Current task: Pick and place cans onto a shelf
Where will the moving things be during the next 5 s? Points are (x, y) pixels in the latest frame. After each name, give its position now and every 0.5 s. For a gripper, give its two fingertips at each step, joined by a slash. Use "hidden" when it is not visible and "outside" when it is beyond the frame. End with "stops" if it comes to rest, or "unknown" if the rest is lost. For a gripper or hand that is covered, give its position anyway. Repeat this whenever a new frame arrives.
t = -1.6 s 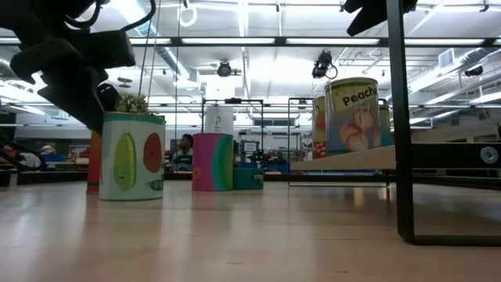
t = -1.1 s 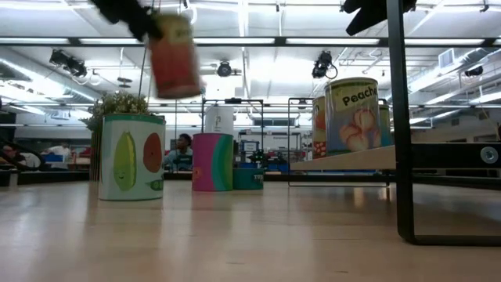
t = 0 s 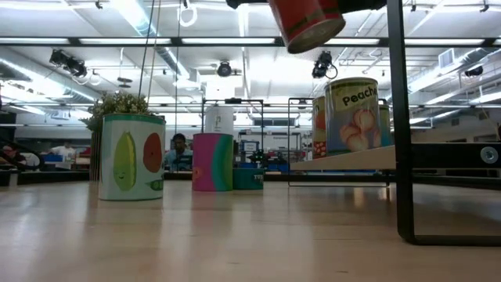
red-orange pineapple can: (304, 11) (306, 9) (307, 6) (309, 4) (312, 4) (343, 5) (391, 29) (397, 74) (403, 119) (399, 119) (398, 119)
robot's left gripper: outside outside outside outside outside outside outside (225, 20)/outside (225, 16)/outside (223, 18)/outside (221, 23)/outside
robot's right gripper: outside/(315, 15) outside/(301, 14) outside/(301, 13) outside/(300, 14) outside/(300, 14) outside/(333, 7) (392, 38)/(395, 42) (409, 93)/(412, 101) (389, 123)/(397, 131) (379, 130)/(383, 136) (392, 122)/(391, 125)

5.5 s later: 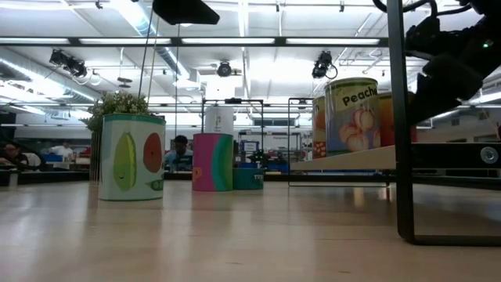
red-orange pineapple can: (392, 124) (389, 124) (381, 125) (378, 125) (369, 126) (366, 126) (366, 126) (366, 126) (373, 126) stops
robot's left gripper: (219, 20)/outside (215, 29)/outside (209, 30)/outside (196, 47)/(167, 17) (168, 68)/(131, 35) (147, 76)/(109, 46) (163, 73)/(142, 52) (160, 75)/(138, 55) (158, 77)/(135, 58) stops
robot's right gripper: (393, 129)/(397, 126) (395, 134)/(398, 131) (415, 148)/(418, 138) (413, 139)/(420, 130) (380, 68)/(389, 73) (354, 35)/(363, 50) (303, 54)/(319, 63) (281, 95)/(296, 88) (302, 109)/(315, 98) (295, 101)/(306, 91) (311, 92)/(316, 83)

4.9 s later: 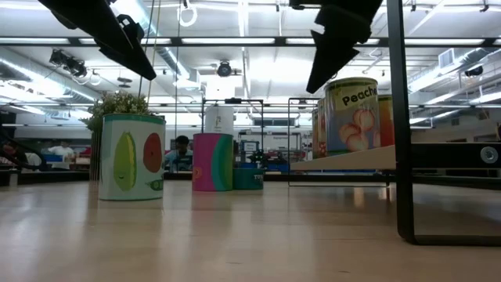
white and green vegetable can: (132, 157) (132, 157) (132, 157) (132, 157) (132, 157) (148, 157) (162, 157) (166, 157) (168, 157) stops
robot's left gripper: (155, 79)/(133, 55) (127, 97)/(96, 71) (105, 109)/(81, 91) (78, 132)/(36, 124) (85, 144)/(37, 137) (123, 131)/(93, 109) (143, 117)/(114, 108) (153, 132)/(128, 130) (147, 141)/(134, 126) (142, 137)/(130, 116) (182, 110)/(187, 108)
robot's right gripper: (307, 93)/(314, 84) (321, 90)/(326, 80) (303, 53)/(310, 45) (318, 35)/(319, 30) (319, 31)/(320, 27) (312, 47)/(315, 40) (257, 57)/(258, 59) (240, 79)/(240, 82) (248, 84)/(247, 82) (305, 82)/(300, 82) (319, 89)/(323, 83)

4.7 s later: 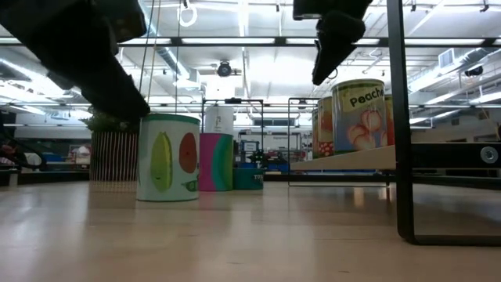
red-orange pineapple can: (377, 125) (377, 125) (377, 125) (377, 125) (382, 124) (401, 119) (413, 115) (418, 114) stops
white and green vegetable can: (168, 157) (173, 158) (178, 158) (182, 159) (182, 159) (182, 159) (182, 159) (182, 159) (182, 159) (187, 159) (215, 159)
robot's left gripper: (156, 129)/(150, 115) (186, 109)/(186, 108) (190, 103)/(175, 106) (192, 99)/(178, 101) (192, 99)/(177, 101) (192, 100)/(177, 101) (192, 100)/(177, 100) (182, 109)/(166, 109) (152, 117)/(122, 112) (152, 156)/(131, 164) (191, 171)/(174, 178)
robot's right gripper: (315, 84)/(313, 81) (315, 91)/(320, 85) (340, 83)/(342, 82) (374, 82)/(386, 77) (380, 102)/(390, 96) (396, 97)/(404, 99) (399, 84)/(406, 87) (330, 48)/(339, 61) (261, 65)/(262, 74) (250, 77)/(252, 87) (247, 121)/(246, 123)

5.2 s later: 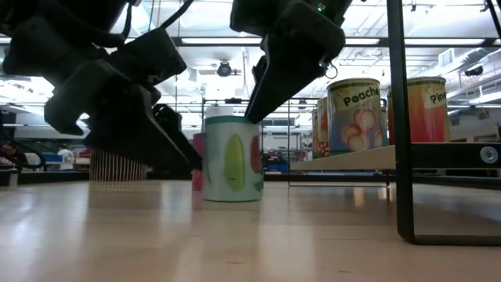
white and green vegetable can: (233, 158) (236, 158) (233, 158) (230, 158) (226, 158) (242, 158) (263, 159) (289, 130) (316, 94) (343, 57) (375, 69)
robot's left gripper: (205, 170)/(192, 176) (229, 148)/(233, 147) (233, 160)/(240, 162) (231, 178)/(228, 175) (203, 145)/(189, 144) (206, 147)/(209, 153) (225, 148)/(236, 148) (226, 144)/(233, 139) (218, 147)/(221, 145) (216, 150)/(219, 148) (216, 150)/(218, 149)
robot's right gripper: (249, 122)/(245, 123) (251, 122)/(245, 123) (246, 138)/(239, 135) (248, 143)/(241, 138) (253, 131)/(245, 128) (260, 134)/(249, 130) (266, 140)/(253, 139) (274, 136)/(262, 136) (281, 47)/(275, 54) (335, 30)/(331, 37) (376, 47)/(372, 54)

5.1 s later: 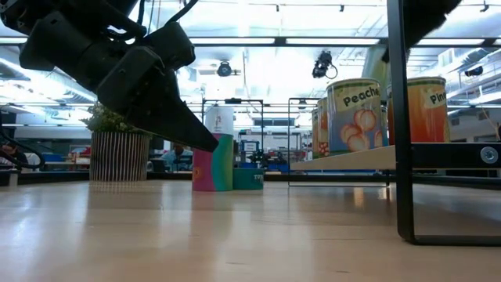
white and green vegetable can: (384, 76) (394, 89) (392, 102) (389, 113) (386, 123) (384, 131) (384, 131) (384, 131) (384, 131) (384, 131) hidden
pink and green striped can: (212, 162) (212, 162) (212, 162) (212, 162) (212, 162) (212, 162) (212, 162) (213, 161) (216, 157) (267, 100) (355, 104)
robot's left gripper: (216, 151)/(218, 149) (216, 151)/(218, 149) (216, 151)/(218, 149) (216, 150)/(218, 148) (206, 137)/(204, 128) (168, 154)/(170, 157) (194, 146)/(196, 144) (213, 159)/(219, 160) (218, 157)/(221, 154) (262, 106)/(264, 86) (352, 100)/(377, 85)
robot's right gripper: (382, 59)/(378, 64) (393, 72)/(387, 77) (389, 87)/(384, 93) (381, 97)/(377, 104) (364, 76)/(363, 85) (330, 26)/(329, 45) (317, 37)/(315, 54) (297, 37)/(297, 54) (297, 44)/(293, 63) (300, 17)/(298, 36) outside/(309, 17)

